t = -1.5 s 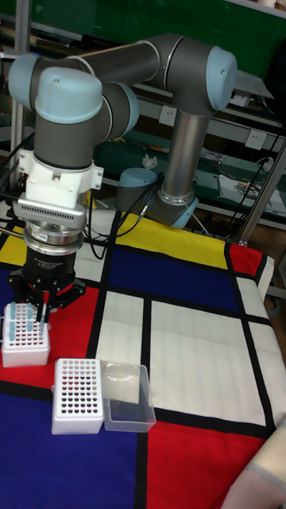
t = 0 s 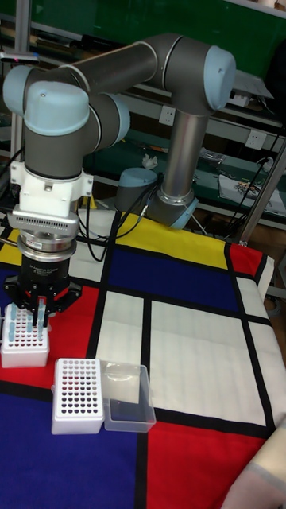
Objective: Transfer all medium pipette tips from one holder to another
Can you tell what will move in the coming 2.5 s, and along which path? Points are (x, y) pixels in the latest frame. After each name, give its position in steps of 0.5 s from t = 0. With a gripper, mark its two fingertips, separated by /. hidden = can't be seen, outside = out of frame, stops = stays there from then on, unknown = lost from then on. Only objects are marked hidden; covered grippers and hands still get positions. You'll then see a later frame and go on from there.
black two-finger gripper: (34, 326)/(45, 327) (38, 335)/(46, 335) (42, 344)/(46, 344) (42, 381)/(47, 381) (43, 427)/(47, 428) (43, 455)/(48, 456)

